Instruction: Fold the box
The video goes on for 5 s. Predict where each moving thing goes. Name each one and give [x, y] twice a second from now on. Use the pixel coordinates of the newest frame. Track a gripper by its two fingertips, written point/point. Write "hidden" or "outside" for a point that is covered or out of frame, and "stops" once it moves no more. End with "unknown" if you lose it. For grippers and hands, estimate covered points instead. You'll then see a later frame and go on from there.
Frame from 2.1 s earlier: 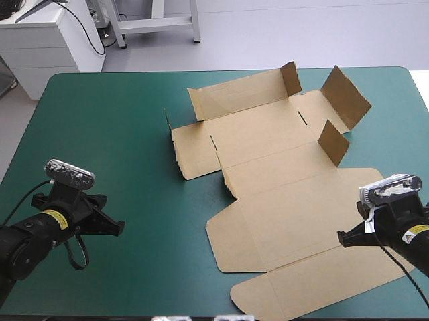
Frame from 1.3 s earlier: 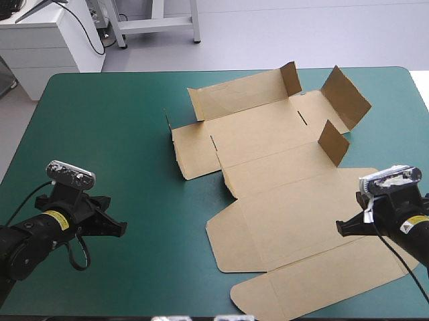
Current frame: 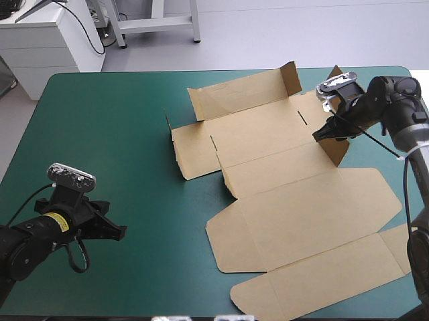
brown cardboard box: [290, 189] [290, 189] [290, 189] [290, 189] [291, 185] [281, 182] [253, 186] [236, 192] [232, 195] [228, 199] [227, 199]
right gripper: [327, 123]/[331, 120] [320, 128]/[335, 130] [316, 128]/[328, 139] [325, 138]/[332, 144] [330, 139]/[333, 140] [313, 129]/[316, 129] [270, 123]/[271, 120] [240, 127]/[240, 124] [231, 133]/[231, 130] [222, 139]/[222, 136] [216, 142]/[218, 125]

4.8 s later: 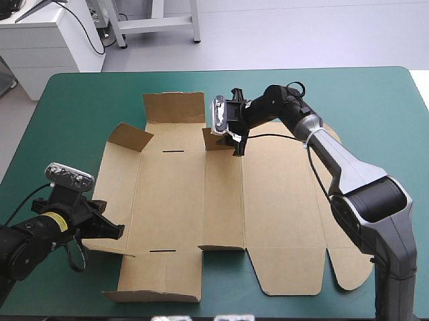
left gripper: [105, 201]/[107, 203] [105, 201]/[107, 203] [105, 201]/[107, 203] [105, 200]/[107, 202] [101, 195]/[103, 197] [98, 167]/[100, 170] [109, 160]/[110, 164] [89, 168]/[87, 174] [93, 194]/[88, 196] [103, 208]/[95, 211] [115, 215]/[105, 218]
right gripper: [217, 143]/[218, 127] [217, 140]/[219, 120] [242, 120]/[246, 100] [304, 103]/[317, 90] [338, 91]/[354, 81] [352, 136]/[369, 126] [351, 198]/[368, 189] [350, 199]/[367, 190] [349, 195]/[366, 187] stops

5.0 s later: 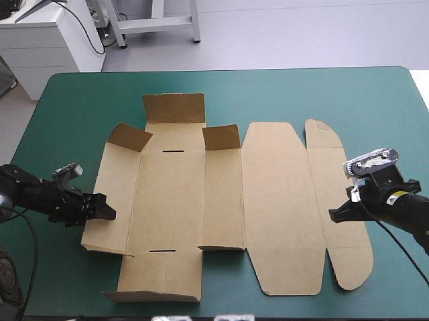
brown cardboard box: [227, 199] [227, 199] [229, 199] [236, 195] [238, 192] [243, 193] [244, 198] [241, 207] [238, 216] stops
left gripper: [115, 215]/[105, 218] [115, 223]/[112, 223] [119, 218]/[117, 218] [130, 187]/[128, 187] [149, 140]/[147, 140] [175, 115]/[173, 113] [190, 114]/[189, 111] [193, 126]/[193, 122] [195, 137]/[196, 133] stops
right gripper: [349, 194]/[366, 185] [349, 194]/[366, 185] [349, 194]/[366, 185] [349, 193]/[365, 185] [349, 186]/[366, 178] [350, 177]/[367, 170] [350, 165]/[367, 158] [347, 148]/[365, 142] [345, 131]/[363, 126] [339, 97]/[355, 93] [332, 97]/[346, 93]

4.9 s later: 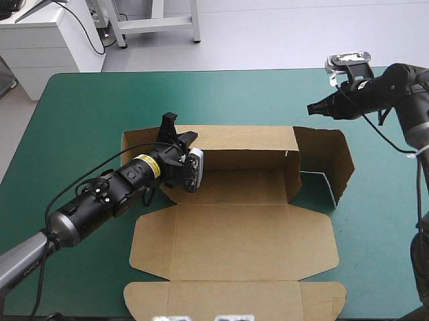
brown cardboard box: [237, 217] [236, 217] [230, 213] [227, 213] [224, 214] [222, 216] [216, 218] [209, 221] [206, 220] [198, 219] [192, 219]
left gripper: [196, 138]/[196, 134] [195, 138]/[196, 134] [189, 133]/[190, 129] [190, 133]/[191, 129] [192, 134]/[192, 130] [192, 138]/[193, 134] [191, 140]/[191, 136] [189, 140]/[189, 136] [184, 135]/[185, 131] [178, 132]/[179, 128] [176, 132]/[177, 128]
right gripper: [333, 97]/[347, 93] [328, 98]/[342, 94] [321, 102]/[334, 98] [311, 115]/[323, 111] [305, 131]/[315, 126] [300, 155]/[309, 144] [291, 172]/[301, 156] [282, 182]/[295, 165] [279, 181]/[293, 163] [264, 182]/[278, 162] [246, 192]/[258, 172]

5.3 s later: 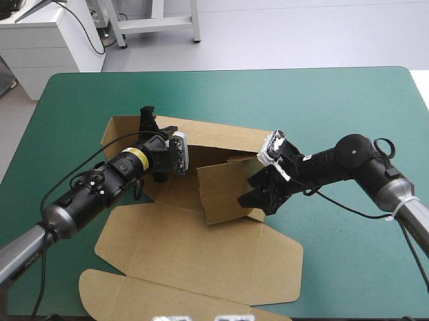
brown cardboard box: [191, 219] [191, 218] [192, 218] [190, 216] [185, 211] [181, 205] [187, 201] stops
left gripper: [176, 132]/[177, 128] [176, 132]/[177, 128] [175, 132]/[175, 128] [168, 130]/[169, 126] [151, 125]/[151, 121] [138, 121]/[138, 117] [148, 121]/[148, 117] stops
right gripper: [238, 200]/[249, 180] [234, 193]/[240, 174] [250, 163]/[255, 144] [281, 134]/[288, 108] [304, 114]/[315, 95] [292, 110]/[304, 96] [280, 95]/[292, 82] [269, 109]/[280, 98] [259, 132]/[271, 121] [253, 149]/[263, 139] [246, 155]/[255, 144]

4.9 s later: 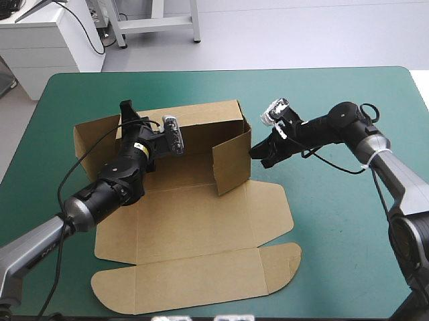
brown cardboard box: [185, 201] [185, 201] [185, 201] [185, 202] [187, 202] [197, 206] [210, 207] [225, 203] [242, 203] [261, 219] [259, 214]
left gripper: [147, 122]/[147, 118] [148, 122]/[148, 118] [148, 123]/[148, 119] [148, 125]/[148, 121] [149, 132]/[149, 122] [163, 157]/[164, 127] [172, 162]/[171, 131] [132, 138]/[117, 116] [92, 120]/[67, 106] [84, 134]/[60, 123] [77, 140]/[58, 132]
right gripper: [249, 153]/[257, 144] [236, 160]/[247, 143] [231, 158]/[245, 142] [233, 151]/[245, 141] [236, 143]/[242, 140] [237, 139]/[241, 137] [240, 138]/[244, 136] [253, 133]/[257, 131] [271, 131]/[275, 129] [295, 146]/[299, 144] [292, 138]/[296, 136]

